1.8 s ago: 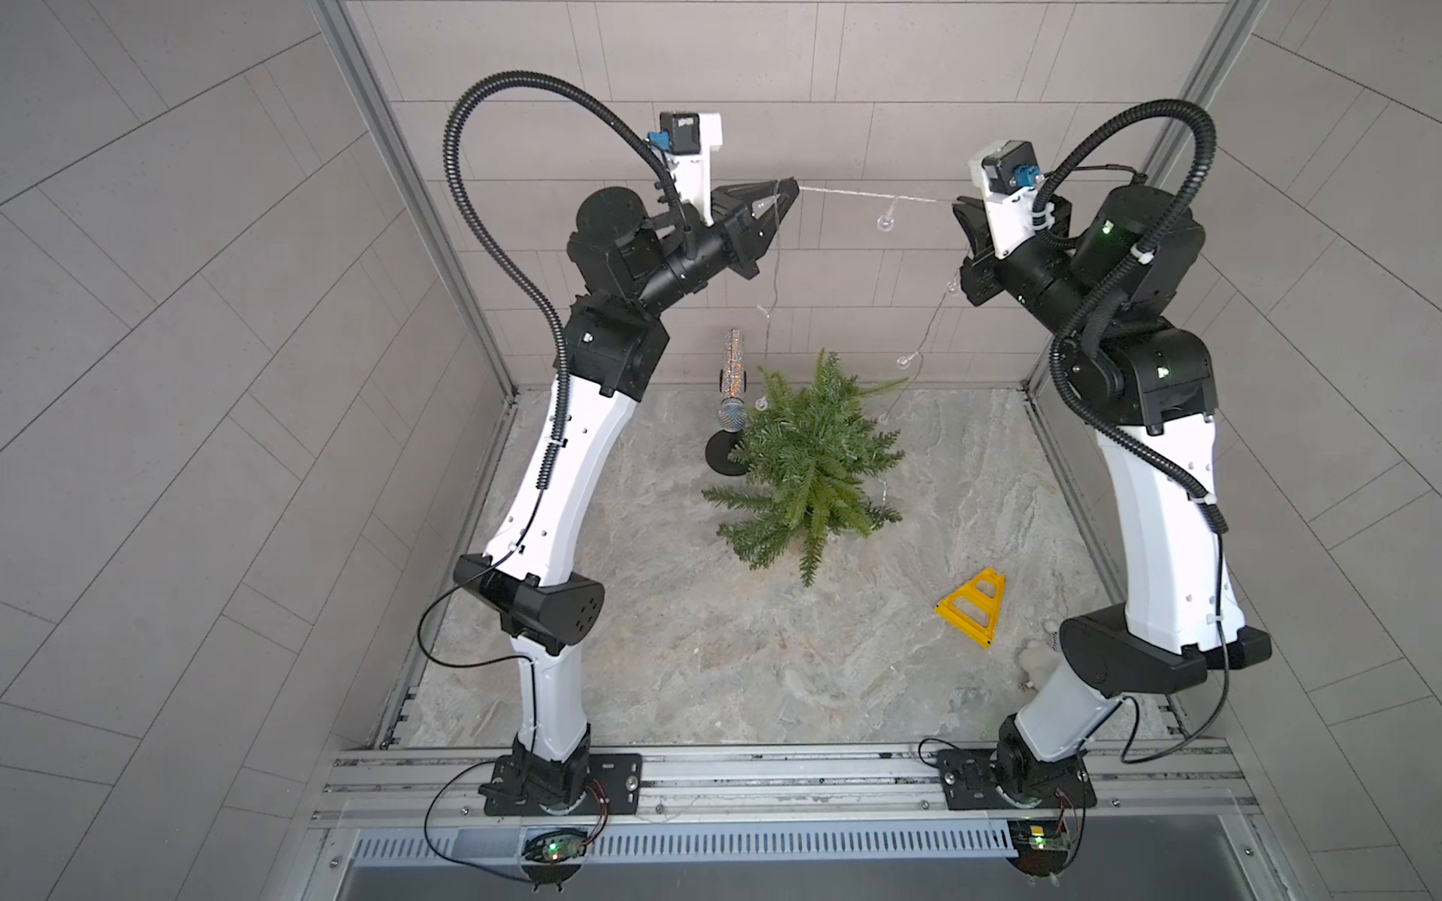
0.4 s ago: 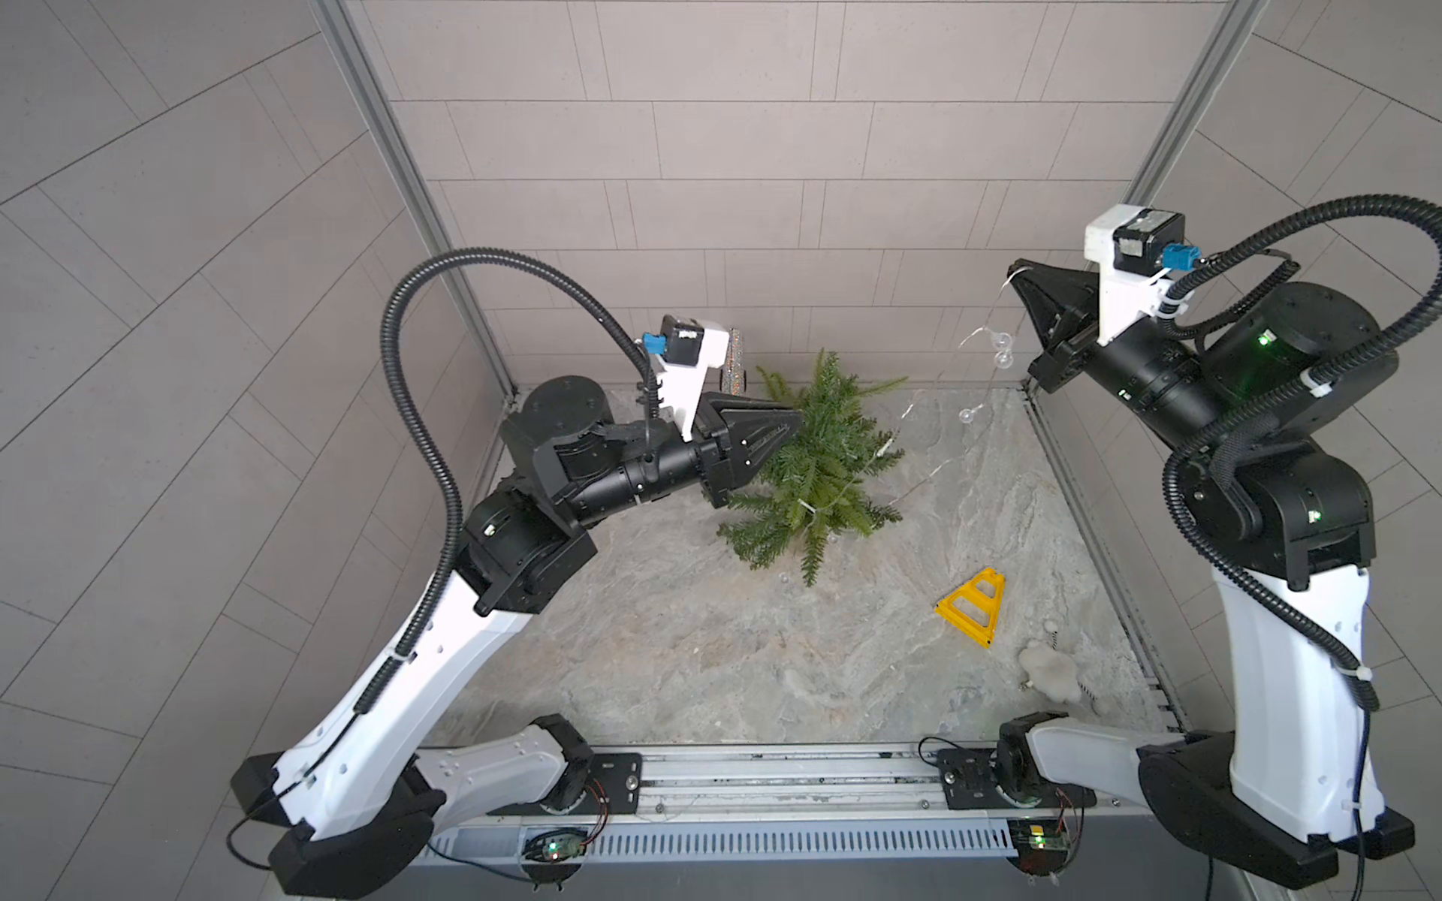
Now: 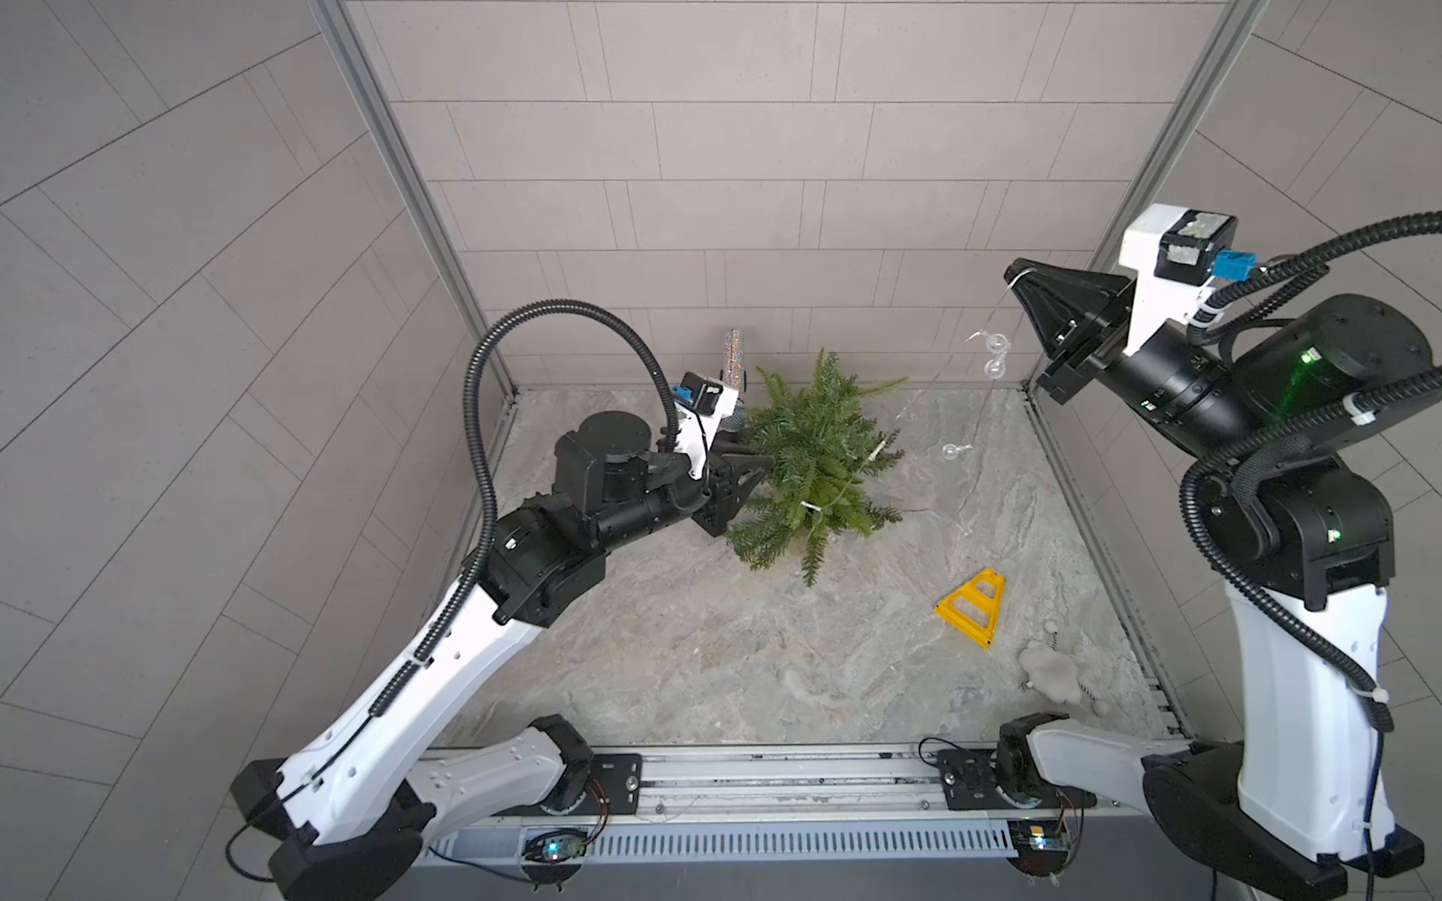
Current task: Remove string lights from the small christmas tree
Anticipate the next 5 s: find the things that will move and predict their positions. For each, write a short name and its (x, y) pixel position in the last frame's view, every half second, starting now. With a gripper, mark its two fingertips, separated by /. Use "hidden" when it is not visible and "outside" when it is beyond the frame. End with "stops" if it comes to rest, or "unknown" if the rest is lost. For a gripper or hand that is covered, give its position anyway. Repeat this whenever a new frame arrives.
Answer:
clear string lights: (946, 417) (964, 450) (964, 496) (981, 517) (954, 491) (932, 474) (938, 478) (939, 480) (922, 470) (911, 491) (914, 551)
robot's left gripper: (755, 452)/(771, 463) (702, 452)/(722, 461) (703, 450)/(726, 459) (697, 451)/(721, 460) (717, 465)/(742, 481) (802, 510)/(819, 553) (852, 486)/(869, 518) (871, 513)/(874, 521) (829, 507)/(829, 507) (849, 577)/(850, 579) (826, 564)/(845, 597)
robot's right gripper: (1012, 267)/(1013, 266) (1027, 302)/(1028, 300) (1014, 374)/(1015, 373) (1037, 421)/(1037, 420) (983, 359)/(983, 358) (966, 356)/(966, 355) (969, 357)/(970, 356) (969, 359)/(969, 358) (960, 362)/(961, 361) (956, 369)/(957, 368) (925, 450)/(925, 449)

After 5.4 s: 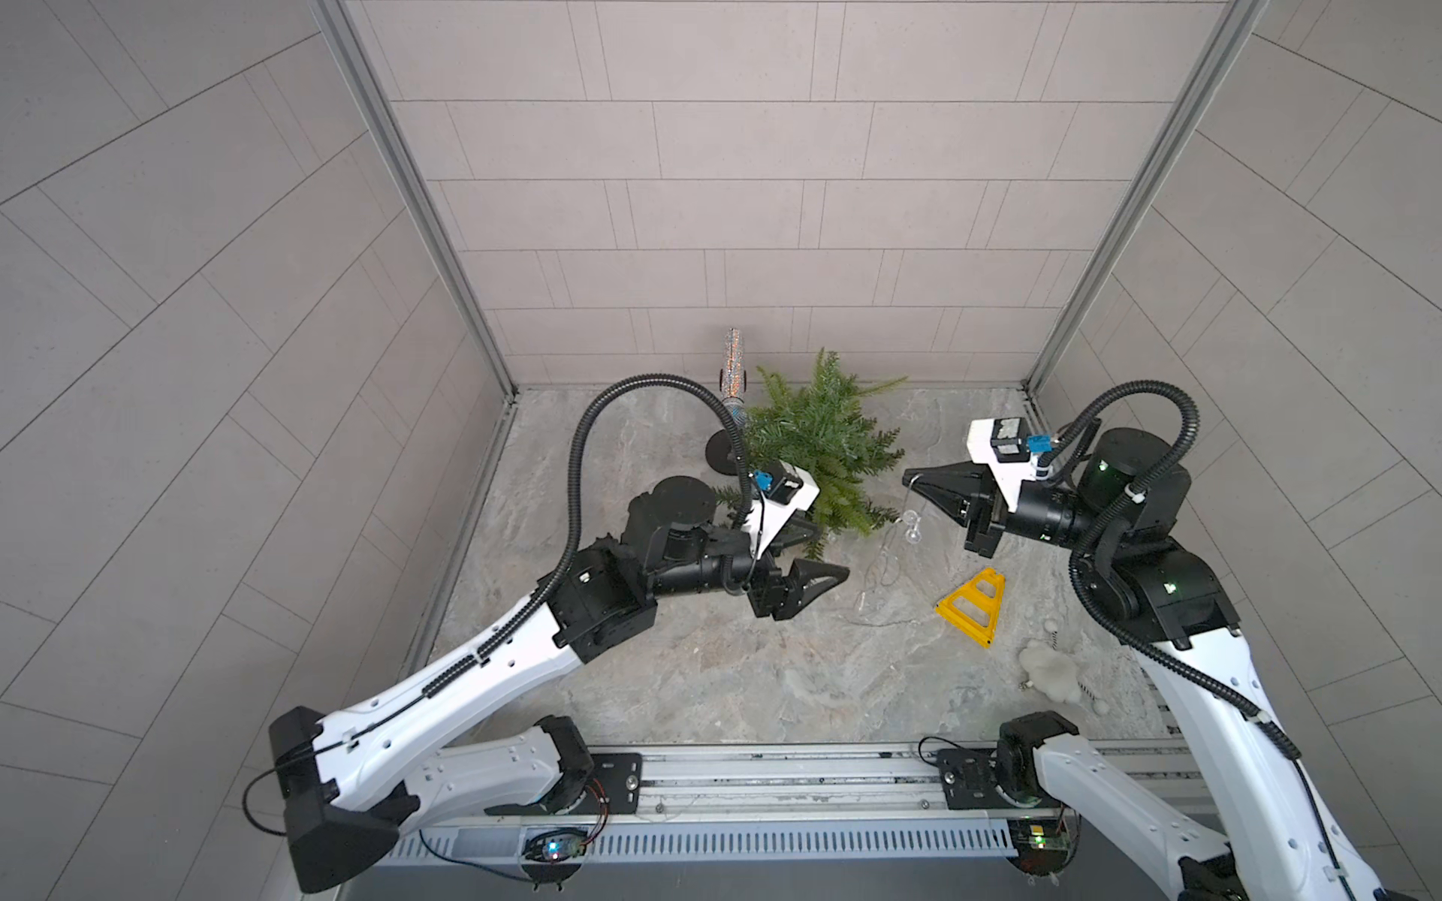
clear string lights: (892, 563) (894, 555) (883, 561) (871, 563) (862, 565) (857, 567) (853, 568) (848, 580) (840, 583) stops
robot's left gripper: (823, 532)/(848, 574) (888, 504)/(910, 542) (903, 518)/(903, 519) (897, 492)/(898, 492) (889, 486)/(890, 486) (883, 495)/(883, 496) (878, 498)/(879, 498) (867, 515)/(868, 516) (817, 612)/(818, 612) (770, 600)/(775, 606) (741, 534)/(770, 556)
robot's right gripper: (904, 478)/(904, 477) (897, 491)/(898, 490) (898, 488)/(901, 477) (915, 532)/(948, 501) (931, 556)/(970, 552) (892, 536)/(916, 533) (878, 532)/(894, 529) (900, 525)/(901, 524) (923, 505)/(924, 505) stops

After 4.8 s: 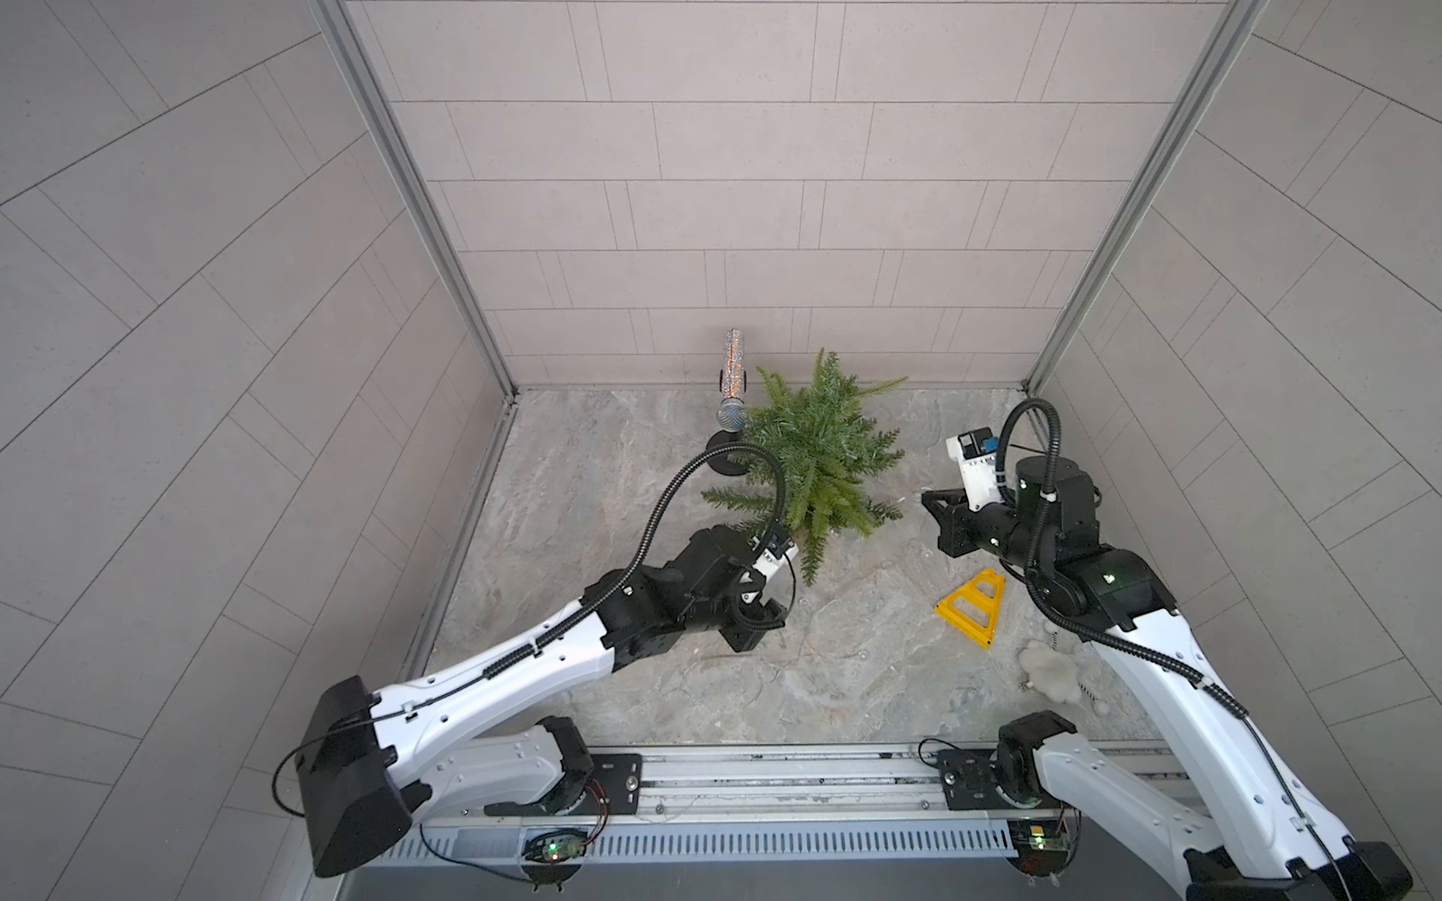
clear string lights: (834, 581) (830, 581) (824, 590) (820, 597) (818, 596) (809, 596) (800, 598) (804, 606) stops
robot's left gripper: (758, 585)/(783, 613) (708, 495)/(739, 509) (695, 487)/(727, 501) (699, 492)/(729, 509) (698, 494)/(728, 512) (697, 494)/(727, 512) (699, 497)/(728, 516) (699, 499)/(728, 518) (702, 501)/(730, 521) (717, 510)/(741, 535) (717, 511)/(741, 536)
robot's right gripper: (923, 498)/(924, 498) (927, 508)/(928, 508) (896, 543)/(896, 543) (882, 556)/(883, 555) (876, 542)/(877, 541) (849, 546)/(849, 545) (823, 558)/(823, 557) (847, 585)/(847, 584) (833, 571)/(833, 570) (813, 565)/(813, 564) (824, 593)/(825, 592)

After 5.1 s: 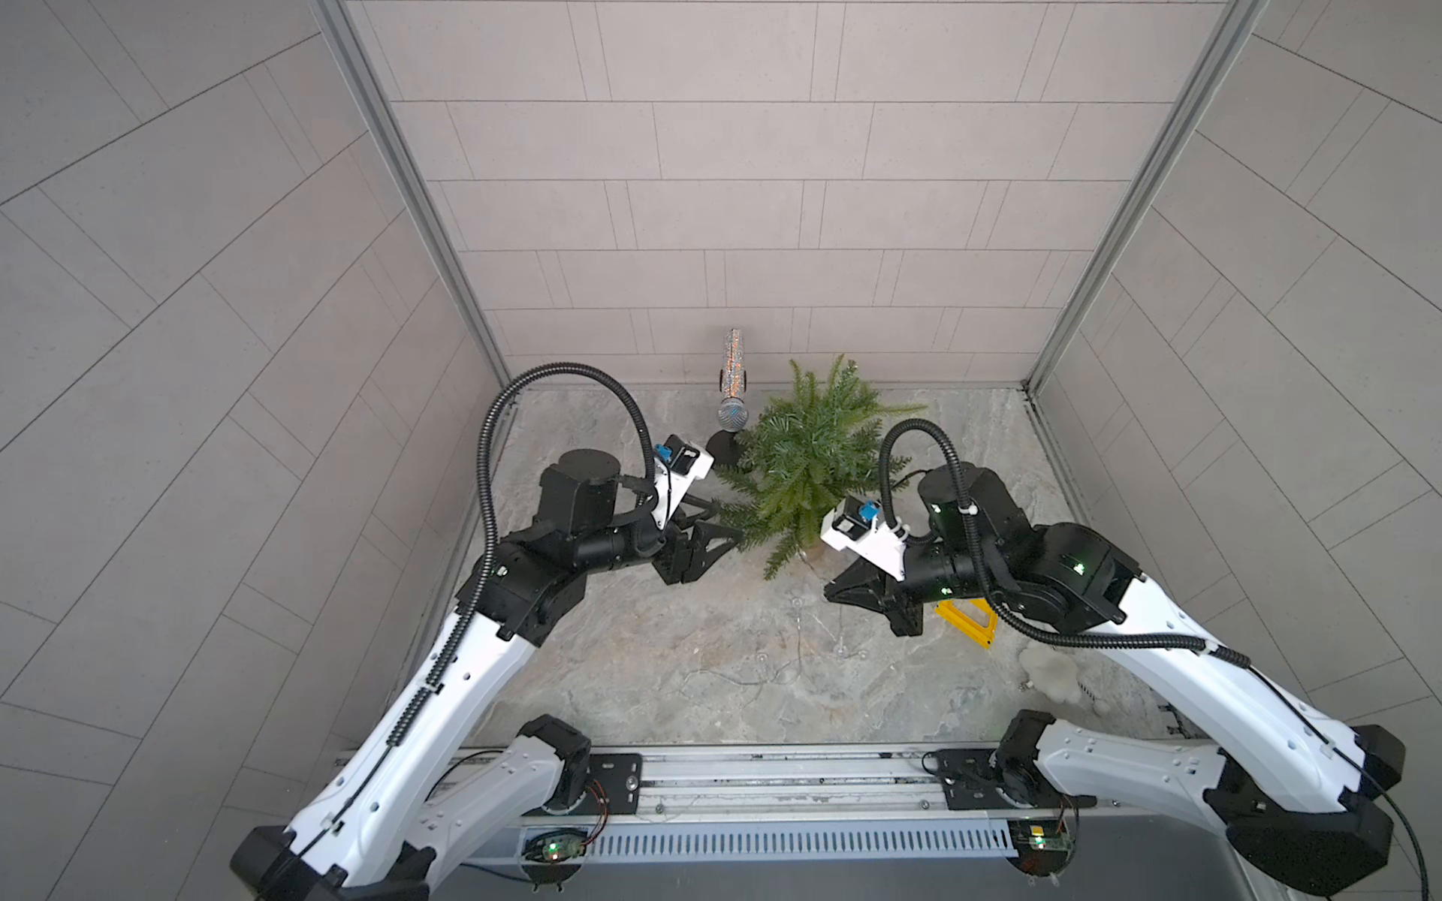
clear string lights: (800, 613) (791, 607) (787, 610) (791, 617) (796, 619) (795, 613) (791, 599) (785, 589) (776, 582) (766, 574) (757, 568)
robot's left gripper: (718, 511)/(742, 536) (740, 529)/(753, 561) (771, 547)/(779, 584) (800, 562)/(805, 602) (813, 546)/(819, 595) (812, 532)/(822, 580) (802, 535)/(808, 578) (803, 514)/(811, 536) (791, 517)/(791, 518) (776, 505)/(776, 505) (763, 503)/(763, 503)
robot's right gripper: (826, 596)/(826, 595) (802, 577)/(802, 576) (789, 583)/(789, 582) (813, 615)/(812, 614) (832, 615)/(832, 614) (820, 597)/(819, 596) (807, 563)/(806, 562) (800, 563)/(799, 562) (794, 557)/(794, 555) (788, 562)/(787, 533) (793, 546)/(798, 519)

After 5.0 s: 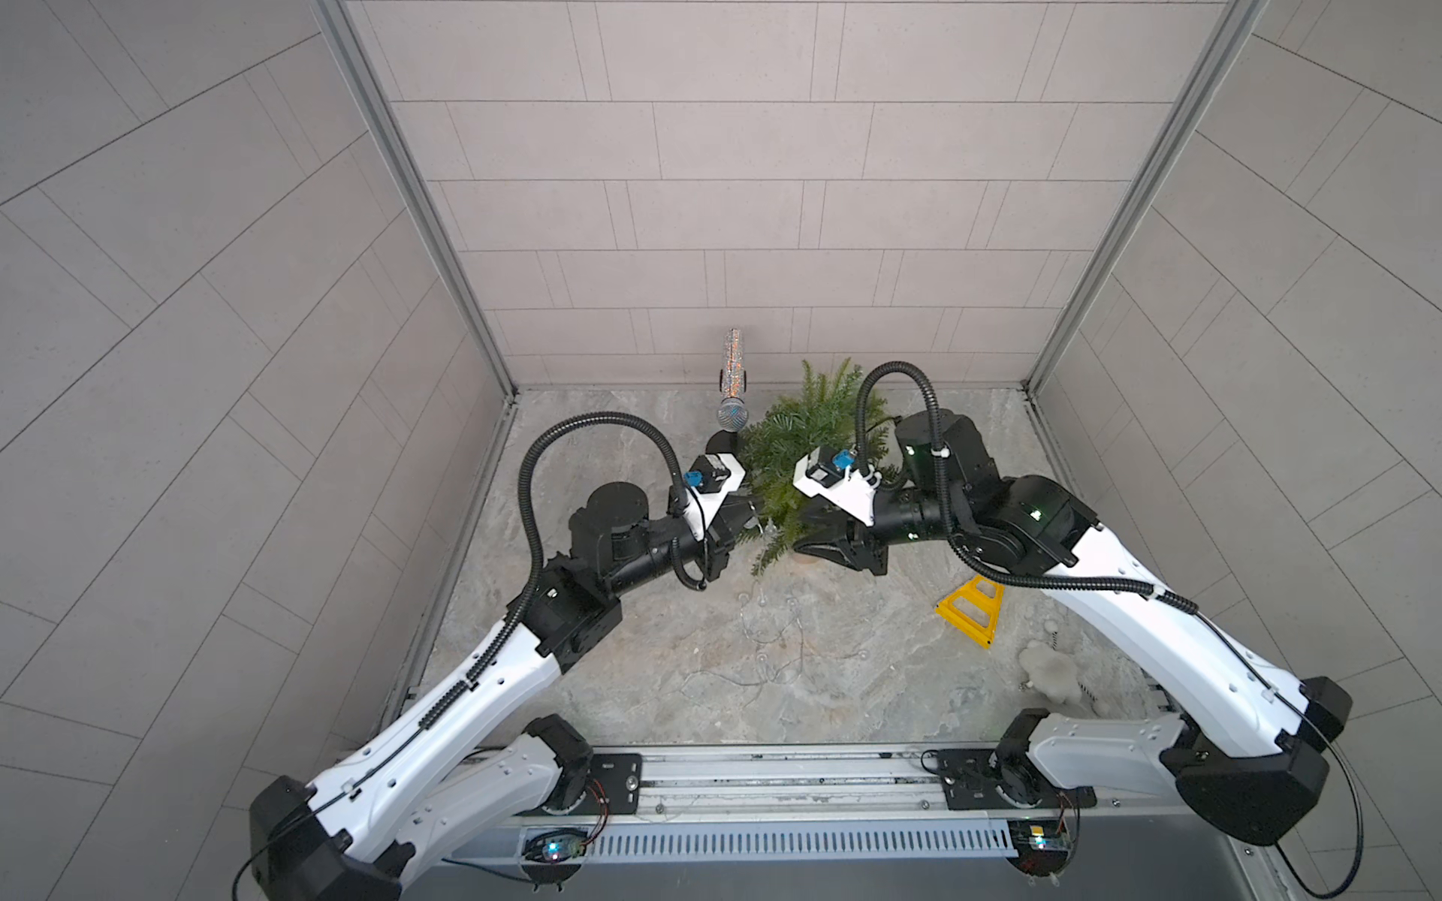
clear string lights: (757, 568) (754, 564) (750, 563) (747, 563) (740, 556) (730, 538) (721, 512) (713, 491) (703, 469) (699, 469) (681, 467)
robot's left gripper: (763, 503)/(763, 503) (758, 502)/(759, 502) (754, 494)/(754, 495) (748, 515)/(748, 515) (738, 503)/(739, 503) (718, 474)/(718, 474) (700, 429)/(700, 429) (685, 410)/(685, 410) (684, 393)/(684, 393) (674, 404)/(675, 404) (632, 434)/(632, 434)
robot's right gripper: (793, 546)/(798, 519) (800, 541)/(808, 516) (801, 542)/(808, 517) (803, 548)/(810, 523) (803, 547)/(810, 523) (806, 541)/(813, 517) (804, 526)/(812, 502) stops

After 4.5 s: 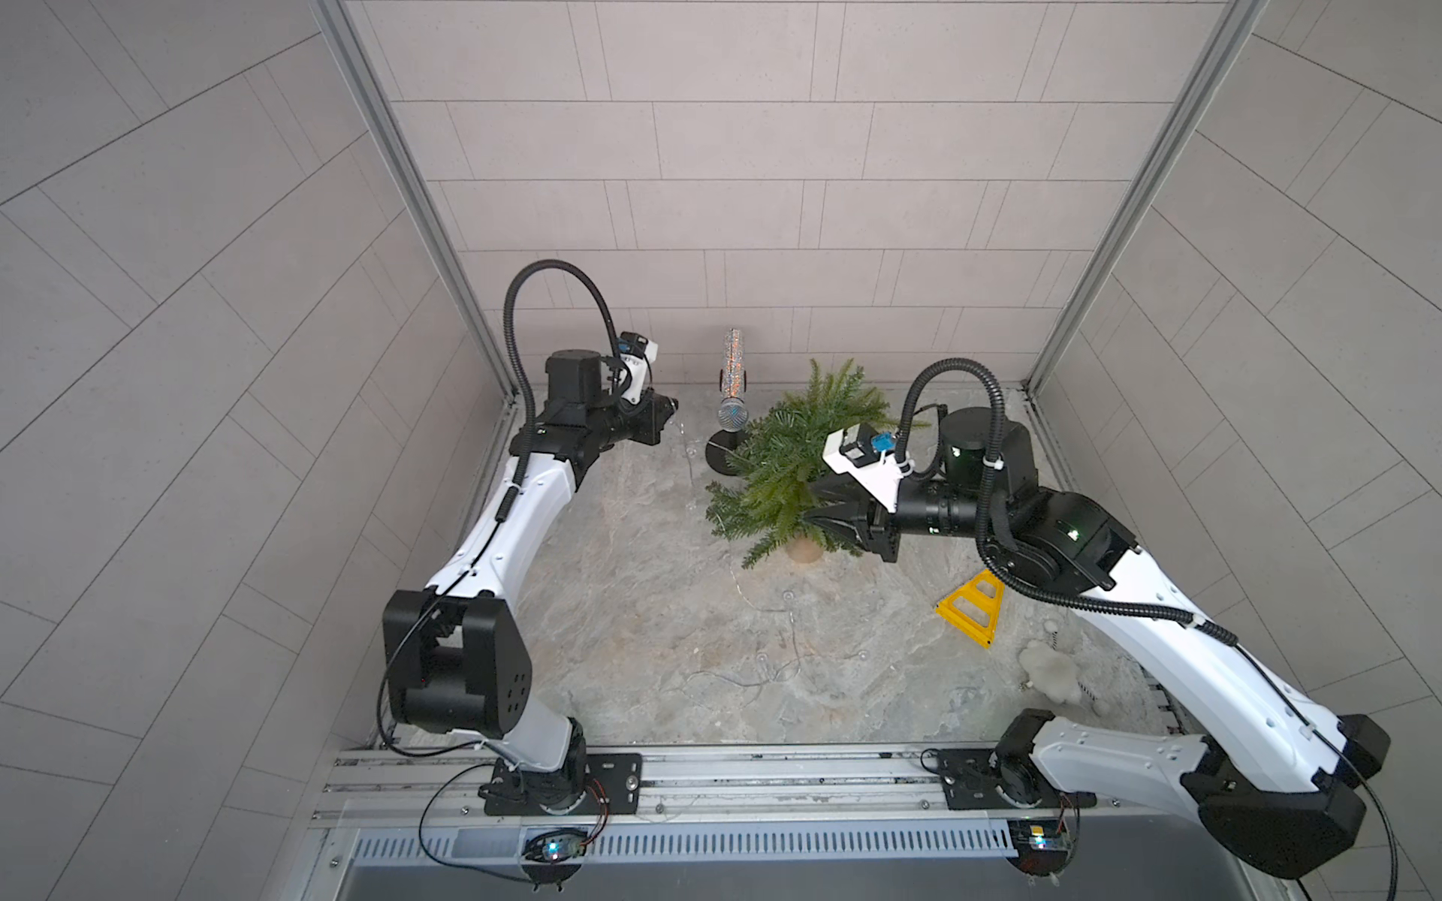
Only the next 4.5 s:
clear string lights: (699, 469) (681, 467) (651, 466) (611, 460) (619, 486) (662, 537) (678, 568) stops
robot's left gripper: (674, 404)/(675, 404) (632, 434)/(632, 434) (584, 432)/(585, 432) (574, 396)/(574, 396) (597, 398)/(597, 398) (644, 494)/(645, 494) (651, 526)/(652, 526) (652, 538)/(656, 537) (570, 501)/(626, 483) (536, 562)/(593, 548)
robot's right gripper: (802, 515)/(809, 491) (800, 522)/(807, 498) (798, 520)/(804, 496) (797, 523)/(804, 499) (798, 518)/(806, 495) (906, 475)/(927, 466) (988, 511)/(1012, 514) (983, 522)/(1006, 527) (946, 514)/(979, 515) (933, 507)/(987, 507)

